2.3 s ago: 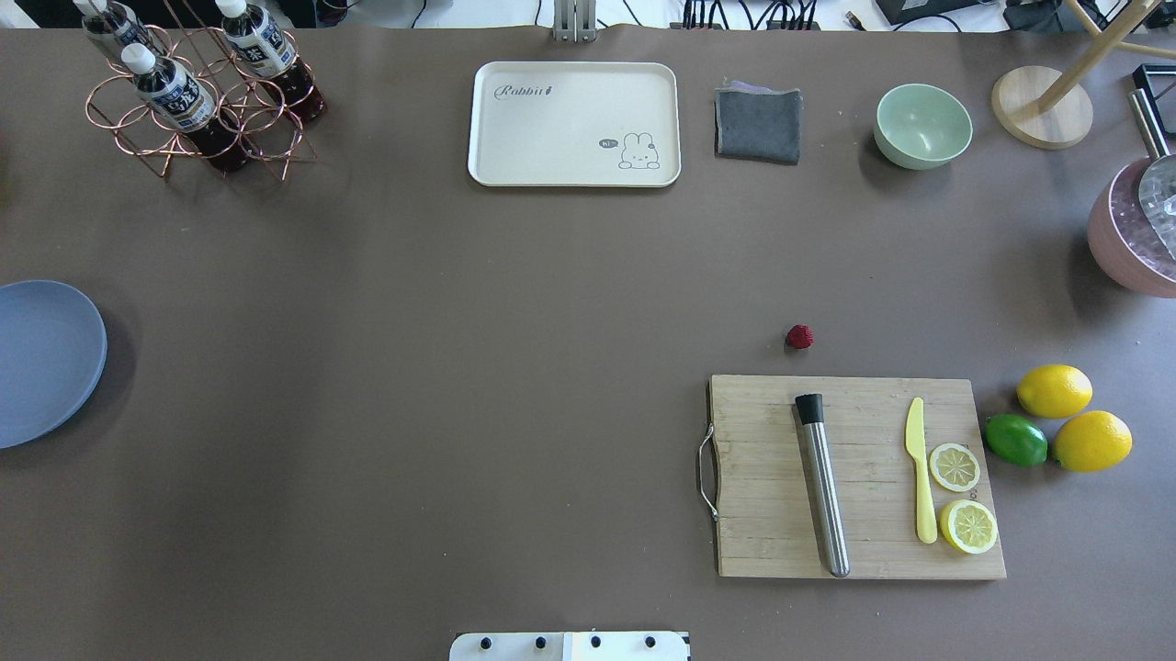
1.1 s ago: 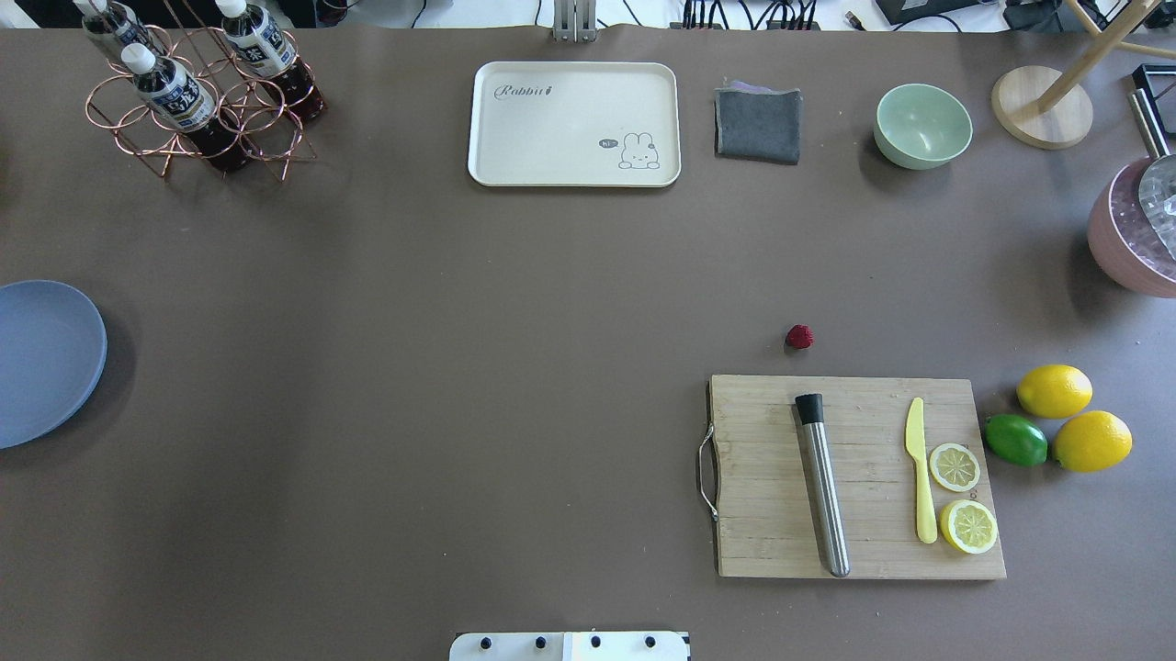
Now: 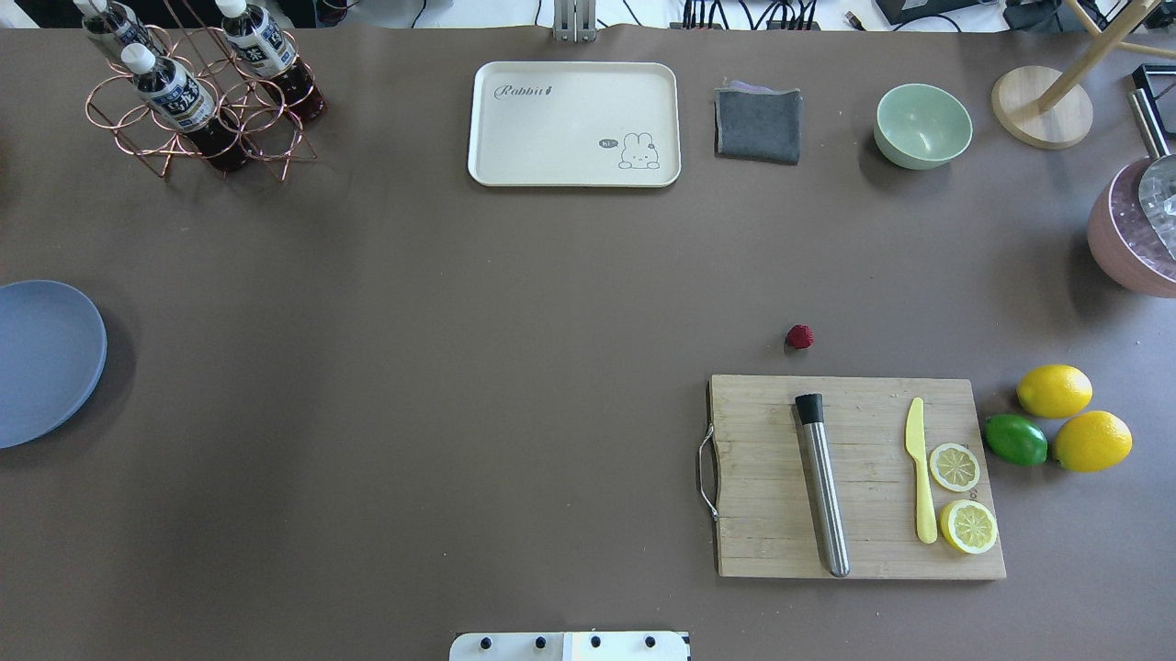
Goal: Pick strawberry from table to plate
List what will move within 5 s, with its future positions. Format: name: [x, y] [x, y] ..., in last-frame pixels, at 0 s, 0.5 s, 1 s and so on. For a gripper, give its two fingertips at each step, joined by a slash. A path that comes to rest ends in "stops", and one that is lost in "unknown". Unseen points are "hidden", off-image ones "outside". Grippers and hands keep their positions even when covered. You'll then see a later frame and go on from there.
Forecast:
blue plate: [13, 365] [13, 365] [13, 365] [13, 365] [13, 365] [13, 365] [13, 365] [13, 365] [13, 365] [12, 363] [50, 342]
robot's right gripper: outside outside outside outside outside outside outside [1155, 254]/outside [1152, 254]/outside [1153, 255]/outside [1144, 246]/outside

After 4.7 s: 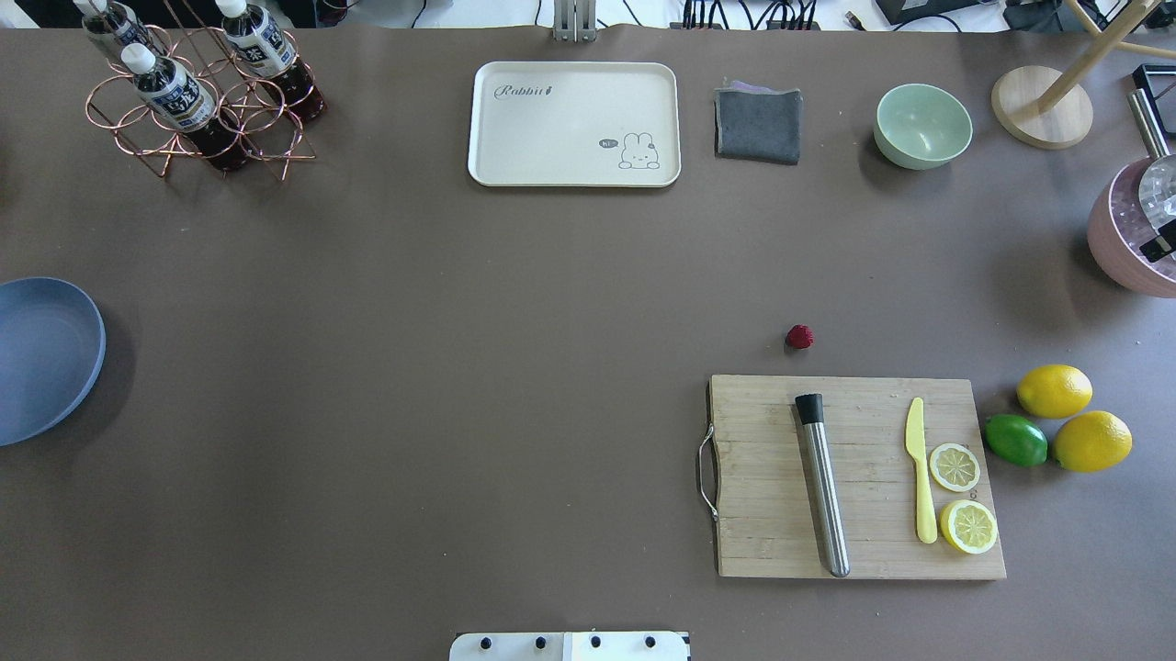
blue plate: [11, 362] [79, 328] [222, 315] [404, 332] [546, 378] [583, 388] stops
red strawberry: [799, 336] [799, 336] [799, 336] [799, 336] [799, 336] [799, 336] [799, 336] [799, 336] [796, 332] [758, 331] [677, 336]
robot's left gripper: outside outside [127, 309]/[130, 308] [338, 334]/[341, 334] [459, 389]/[462, 388] [501, 403]/[504, 402] [503, 403]/[511, 400] [482, 403]/[525, 391] [480, 398]/[523, 386] [463, 368]/[501, 357] [354, 305]/[398, 297]
robot's right gripper: [1152, 254]/outside [1119, 236]/outside [994, 241]/[1055, 224] [910, 256]/[971, 239] [815, 280]/[879, 266] [785, 309]/[846, 296] [777, 328]/[837, 313] [778, 335]/[833, 321] [789, 337]/[816, 330] [755, 316]/[776, 311] [665, 324]/[687, 322]

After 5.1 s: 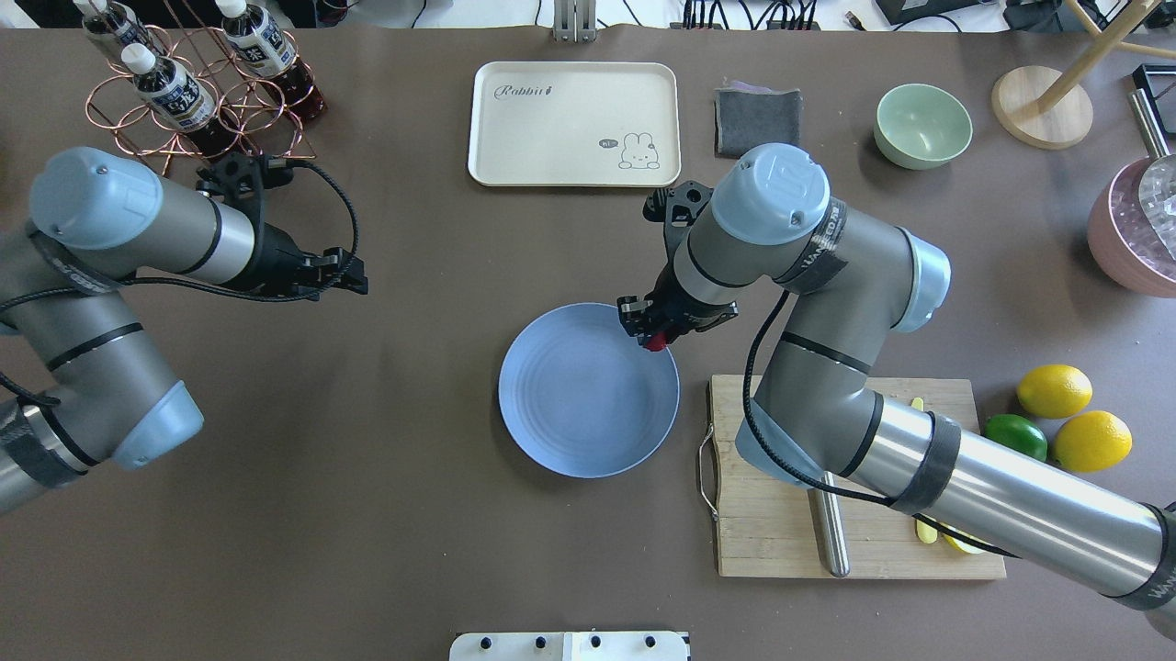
red strawberry: [654, 338] [617, 370] [606, 387] stops
robot's left gripper: [322, 294]/[367, 287] [212, 265]/[262, 264] [187, 263]/[240, 263] [181, 264]/[236, 264] [166, 266]/[223, 266] [25, 238]/[87, 246] outside outside outside stops
robot's right gripper: [644, 336]/[667, 334] [602, 370]/[625, 368] [595, 386]/[618, 384] [581, 386]/[622, 383] [620, 310]/[690, 311] [860, 229]/[925, 224] [1137, 227]/outside outside outside stops

